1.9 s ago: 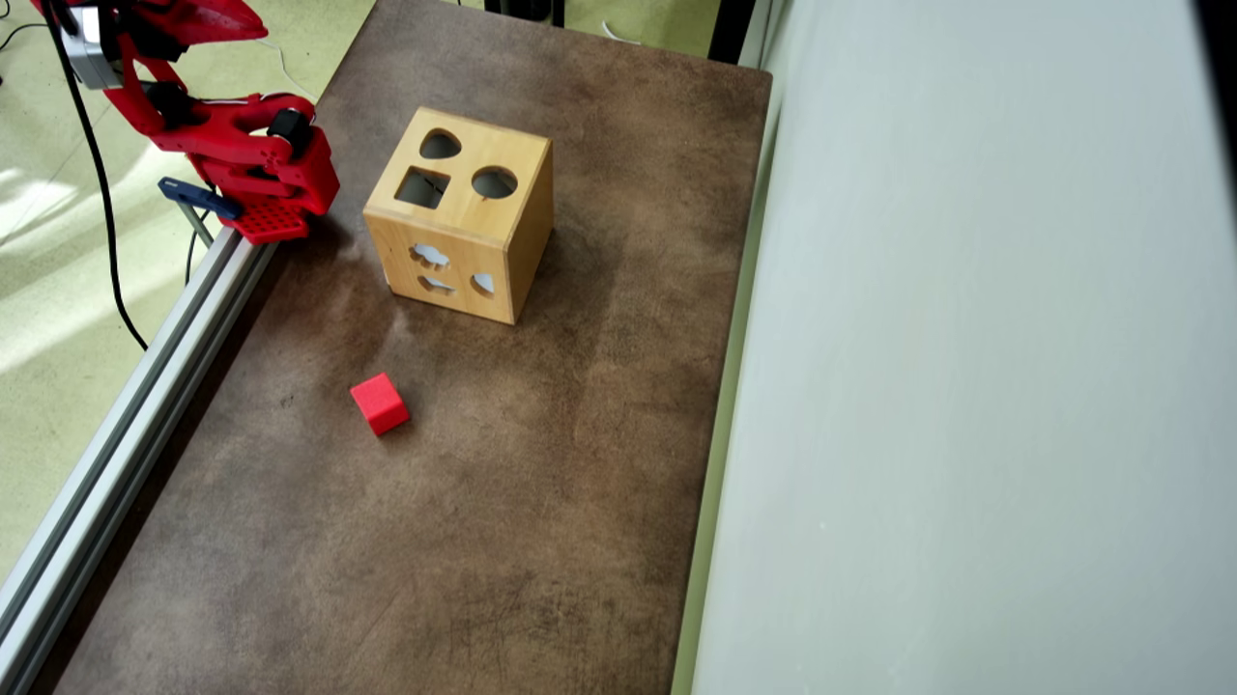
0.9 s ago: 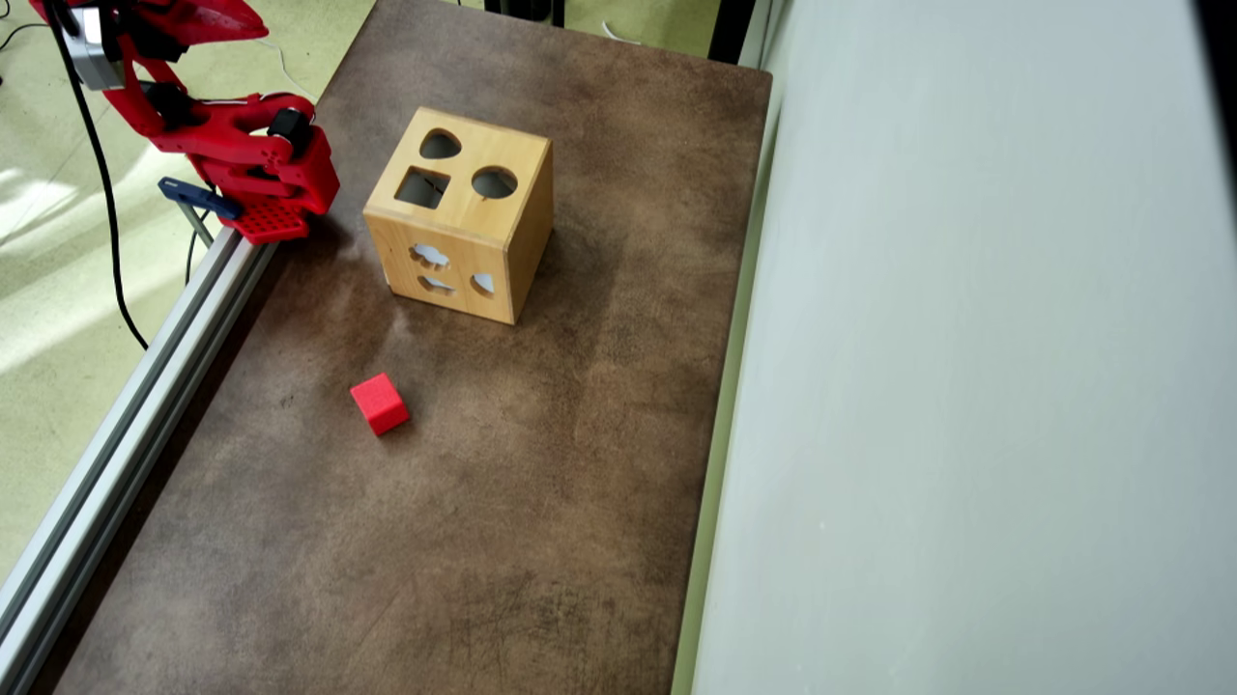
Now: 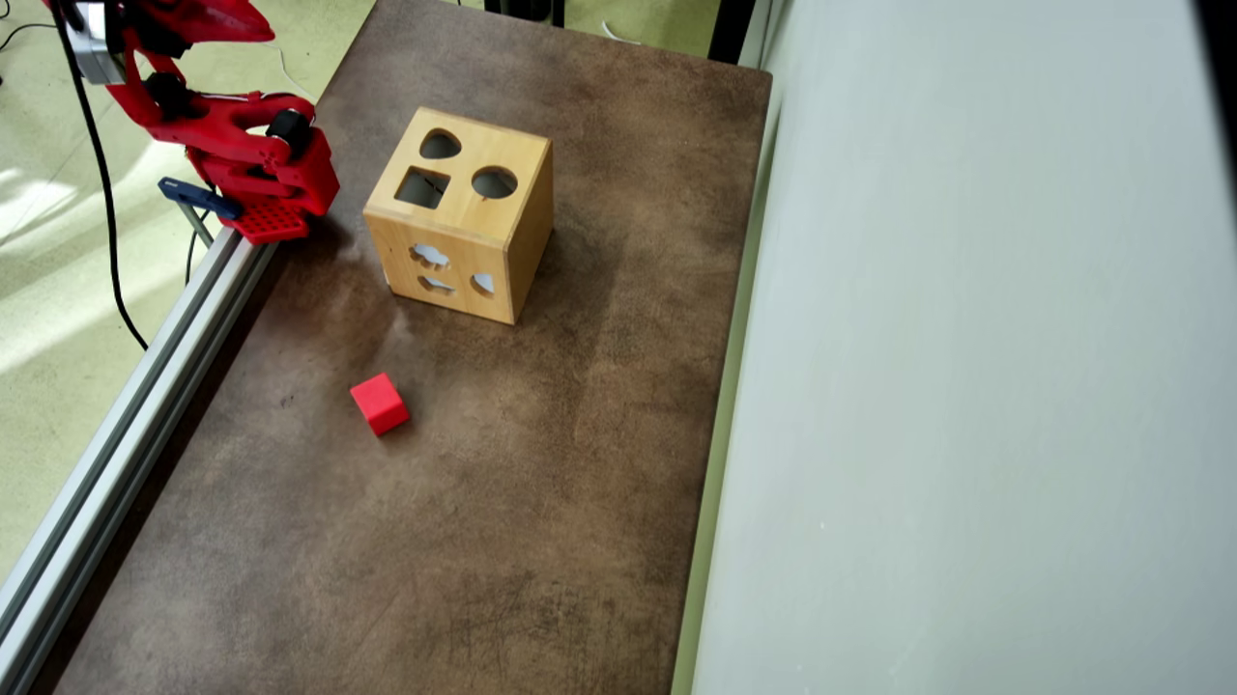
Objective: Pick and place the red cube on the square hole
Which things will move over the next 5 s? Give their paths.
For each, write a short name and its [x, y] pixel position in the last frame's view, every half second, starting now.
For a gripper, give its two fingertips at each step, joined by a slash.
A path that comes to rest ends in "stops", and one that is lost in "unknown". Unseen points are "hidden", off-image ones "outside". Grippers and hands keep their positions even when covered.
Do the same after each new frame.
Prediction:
gripper: [285, 40]/[285, 39] [333, 147]/[333, 147] [306, 229]/[306, 229] [308, 248]/[308, 248] [308, 249]/[308, 249] [312, 256]/[348, 265] [317, 267]/[361, 281] [319, 277]/[370, 277] [332, 309]/[383, 301] [340, 327]/[390, 315] [336, 335]/[394, 323]

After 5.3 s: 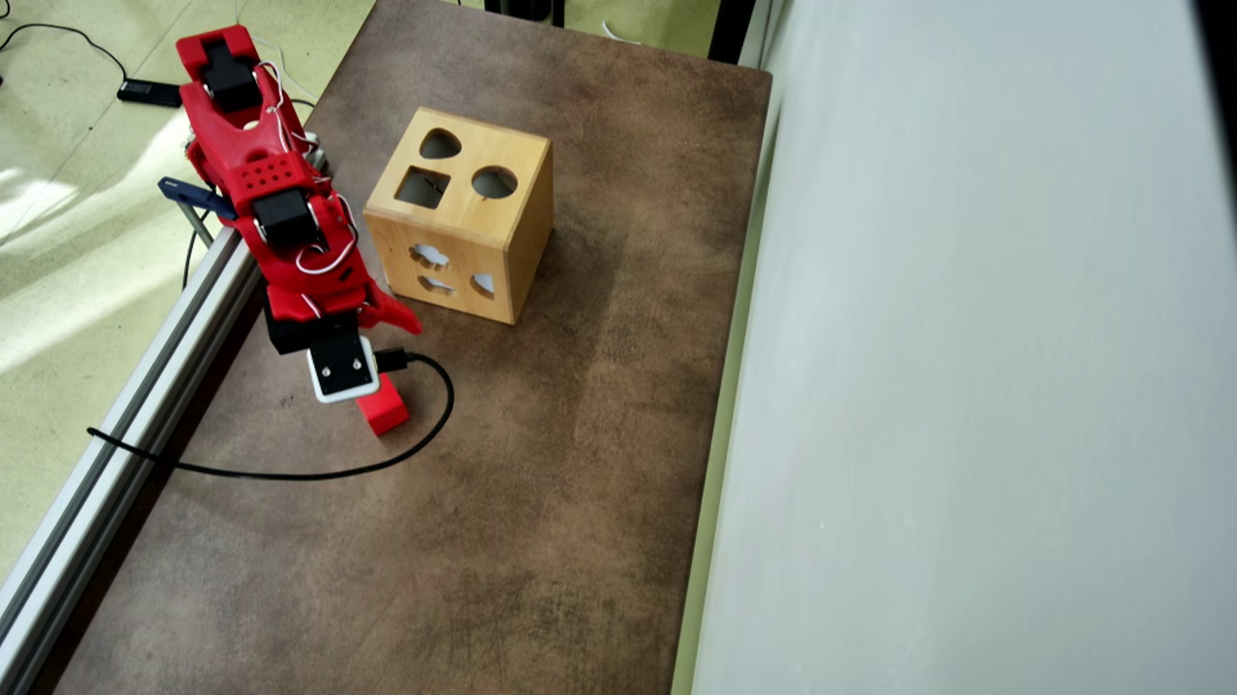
red cube: [381, 404] [381, 404] [381, 404] [381, 404] [381, 404] [381, 404] [378, 402] [372, 394] [360, 367] [341, 279] [352, 188]
gripper: [346, 362]/[403, 349] [354, 388]/[410, 376] [354, 405]/[406, 387] [350, 421]/[402, 402] [345, 433]/[396, 413] [349, 432]/[400, 411] [353, 420]/[390, 404] [353, 419]/[379, 408] [338, 388]/[366, 381] [320, 276]/[351, 276] [342, 197]/[368, 196]

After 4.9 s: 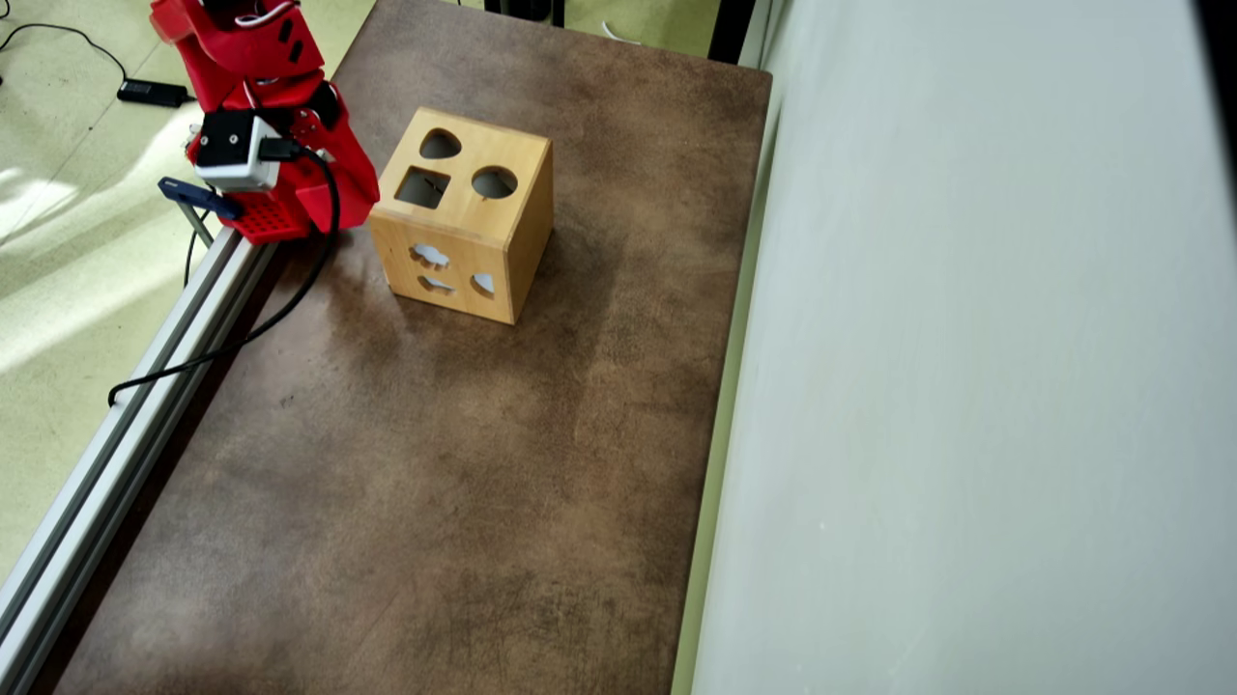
red cube: [346, 205] [381, 145] [396, 135] [396, 148] [397, 156] [400, 166] [405, 174] [410, 181] stops
gripper: [333, 211]/[360, 210] [387, 144]/[410, 140] [393, 150]/[418, 149] [392, 151]/[417, 152] [390, 154]/[414, 158] [393, 162]/[418, 168] [400, 165]/[425, 169] stops

